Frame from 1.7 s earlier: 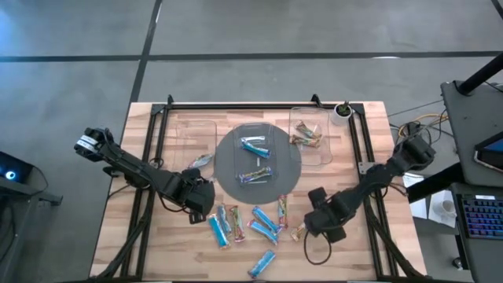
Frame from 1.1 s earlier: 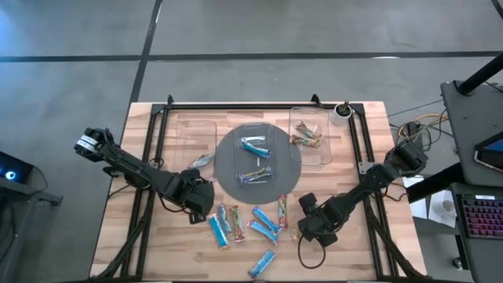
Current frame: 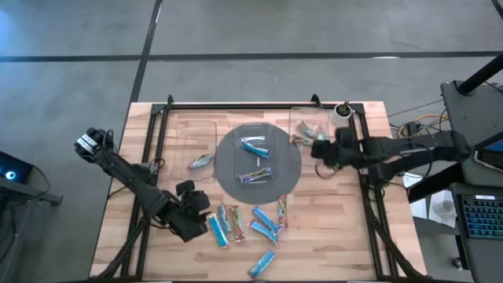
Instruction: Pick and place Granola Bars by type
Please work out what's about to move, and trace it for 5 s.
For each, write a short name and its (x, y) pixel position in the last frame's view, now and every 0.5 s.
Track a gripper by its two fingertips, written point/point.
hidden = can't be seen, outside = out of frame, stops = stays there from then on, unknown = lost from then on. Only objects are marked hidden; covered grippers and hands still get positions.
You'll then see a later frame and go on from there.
tan and teal granola bar: (219, 231) (219, 231) (219, 231) (220, 231) (221, 228) (222, 224) (238, 209) (254, 195) (260, 193) (263, 190) (265, 188)
robot's left gripper: (207, 201)/(210, 211) (212, 212)/(213, 222) (215, 223)/(209, 231) (218, 222)/(212, 230) (220, 222)/(216, 228) (220, 222)/(219, 224) (239, 206)/(239, 207) (250, 196)/(250, 197) (255, 196)/(255, 197) (258, 194)/(258, 195) (259, 192)/(259, 193)
robot's right gripper: (319, 143)/(324, 143) (298, 173)/(302, 167) (296, 203)/(299, 196) (293, 202)/(297, 196) (292, 202)/(296, 195) (283, 205)/(286, 198) (273, 199)/(275, 191) (269, 196)/(274, 181) (265, 194)/(270, 181) (266, 194)/(270, 184) (267, 191)/(269, 187)

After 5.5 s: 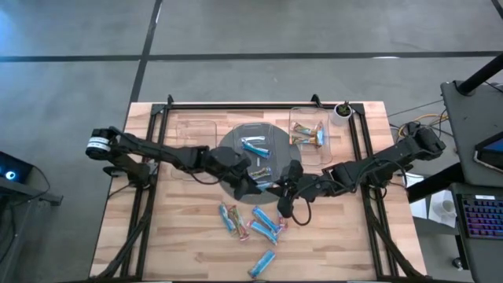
tan and teal granola bar: (265, 186) (292, 159) (309, 140) (307, 146) stops
robot's left gripper: (259, 186)/(261, 191) (248, 187)/(250, 194) (245, 198)/(247, 206) (238, 201)/(241, 210) (216, 212)/(216, 223) (222, 207)/(218, 217) (224, 206)/(219, 215) (228, 207)/(223, 215) (229, 209)/(224, 218) (223, 215)/(221, 221) (217, 231)/(217, 233)
robot's right gripper: (267, 189)/(268, 187) (296, 159)/(297, 158) (317, 141)/(319, 140) (309, 140)/(319, 135) (300, 182)/(307, 171) (300, 202)/(307, 192) (299, 206)/(307, 196) (298, 204)/(306, 195) (299, 204)/(307, 195) (299, 204)/(306, 195) (279, 203)/(283, 193)

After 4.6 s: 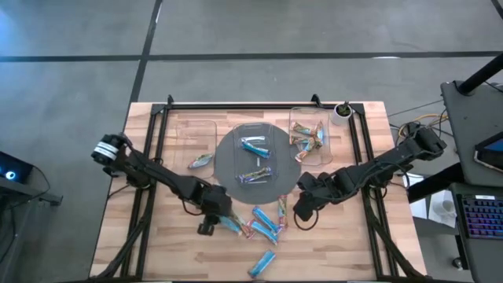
light blue granola bar: (228, 223) (229, 230) (241, 208) (248, 198) (251, 196) (255, 193) (257, 191) (260, 190) (262, 188) (262, 186) (282, 164)
robot's left gripper: (221, 217)/(220, 222) (222, 229)/(221, 230) (237, 204)/(237, 205) (244, 200)/(244, 201) (246, 195)/(246, 196) (247, 195)/(247, 196) (254, 193)/(255, 194) (257, 192)/(257, 193) (256, 192)/(256, 193) (258, 188)/(258, 189) (252, 184)/(253, 188)
robot's right gripper: (298, 204)/(306, 195) (274, 201)/(278, 191) (266, 194)/(268, 182) (266, 194)/(267, 181) (271, 199)/(272, 186) (267, 197)/(268, 184) (266, 197)/(268, 184) (266, 193)/(268, 184) (266, 190)/(267, 183) (267, 187)/(267, 185) (276, 175)/(277, 173)

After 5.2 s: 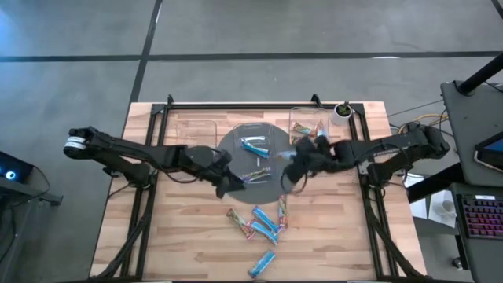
light blue granola bar: (291, 155) (302, 144) (303, 146) stops
pink, green and blue granola bar: (283, 212) (283, 212) (283, 212) (283, 212) (283, 212) (283, 212) (283, 212) (288, 213) (291, 212) (276, 188) (259, 173)
robot's left gripper: (243, 183)/(244, 187) (234, 192)/(236, 198) (233, 197)/(235, 203) (221, 197)/(224, 204) (217, 201)/(219, 208) (213, 207)/(214, 215) (211, 201)/(214, 209) (213, 196)/(216, 203) (213, 195)/(216, 202) (215, 195)/(219, 201) (232, 180)/(236, 185)
robot's right gripper: (293, 156)/(295, 154) (311, 142)/(313, 141) (310, 146)/(319, 143) (305, 167)/(310, 159) (292, 208)/(300, 203) (277, 209)/(287, 205) (279, 204)/(289, 201) (281, 207)/(290, 204) (288, 206)/(291, 205) (270, 177)/(271, 177) (260, 164)/(260, 164)

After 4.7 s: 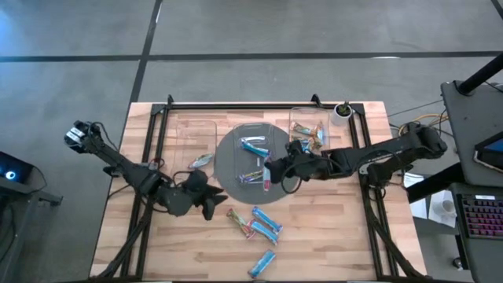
pink, green and blue granola bar: (266, 173) (254, 172) (247, 172) (247, 172) (247, 172) (246, 172) (231, 164) (207, 151) (192, 143) hidden hidden
robot's left gripper: (223, 190)/(227, 196) (238, 179)/(241, 183) (242, 177)/(245, 181) (244, 172)/(248, 176) (248, 171)/(252, 175) (252, 177)/(254, 180) (249, 176)/(251, 178) (202, 150)/(205, 151) (189, 143)/(194, 144) (186, 142)/(194, 145) (196, 153)/(203, 158)
robot's right gripper: (266, 165)/(266, 165) (253, 163)/(254, 163) (244, 162)/(244, 161) (243, 163)/(244, 163) (243, 163)/(244, 163) (244, 163)/(245, 162) (244, 163)/(251, 157) (257, 158)/(266, 151) (256, 160)/(265, 153) (256, 164)/(265, 157) (274, 185)/(281, 174)

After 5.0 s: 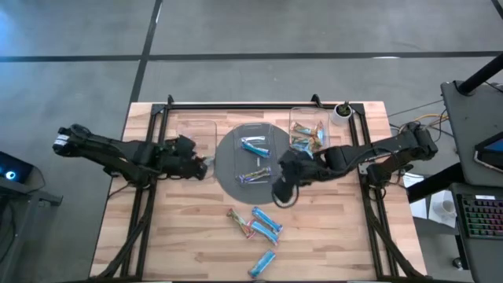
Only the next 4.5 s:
blue and purple granola bar: (266, 219) (266, 219) (266, 219) (266, 219) (267, 218) (265, 205) (261, 183) (256, 162) (255, 165) (254, 168)
robot's left gripper: (196, 153)/(203, 158) (207, 176)/(212, 183) (206, 187)/(210, 195) (206, 187)/(211, 195) (206, 187)/(211, 195) (207, 186)/(211, 194) (207, 184)/(212, 192) (207, 185)/(212, 192) (223, 207)/(222, 217) (230, 213)/(228, 223)
robot's right gripper: (274, 185)/(281, 174) (281, 219)/(287, 208) (271, 225)/(278, 217) (268, 228)/(275, 220) (270, 225)/(275, 220) (263, 217)/(263, 217) (255, 161)/(255, 161) (256, 167)/(262, 163) (264, 214)/(269, 203) (277, 225)/(285, 214)

